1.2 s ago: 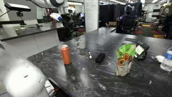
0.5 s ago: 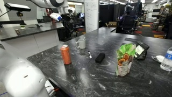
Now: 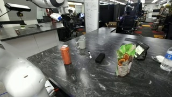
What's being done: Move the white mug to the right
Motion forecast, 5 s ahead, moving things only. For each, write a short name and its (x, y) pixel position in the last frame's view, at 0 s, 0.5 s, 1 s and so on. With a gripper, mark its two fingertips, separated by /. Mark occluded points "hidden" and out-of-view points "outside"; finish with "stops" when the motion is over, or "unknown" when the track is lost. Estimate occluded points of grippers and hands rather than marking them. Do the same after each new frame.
white mug: (82, 44) (82, 44) (82, 44) (82, 44) (82, 44) (82, 44) (82, 44) (82, 44) (82, 44) (83, 42) (84, 41)
gripper: (72, 33)/(67, 31) (76, 35)/(72, 33) (79, 36)/(75, 33) (80, 37)/(77, 34) (79, 40)/(76, 37) (79, 42)/(76, 39) (80, 43)/(77, 40) (79, 43)/(77, 41) (79, 44)/(78, 43) (78, 44)/(78, 43) (80, 41)/(80, 41)

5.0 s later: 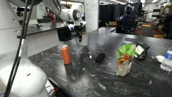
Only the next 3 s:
white mug: (84, 41) (90, 38) (97, 38) (100, 42) (100, 45) (100, 47) (100, 48)
gripper: (80, 41)/(80, 41) (85, 38)/(85, 37) (92, 38)/(92, 37) (95, 42)/(95, 41) (95, 47)/(95, 46) (95, 48)/(95, 47) (91, 46)/(91, 44)

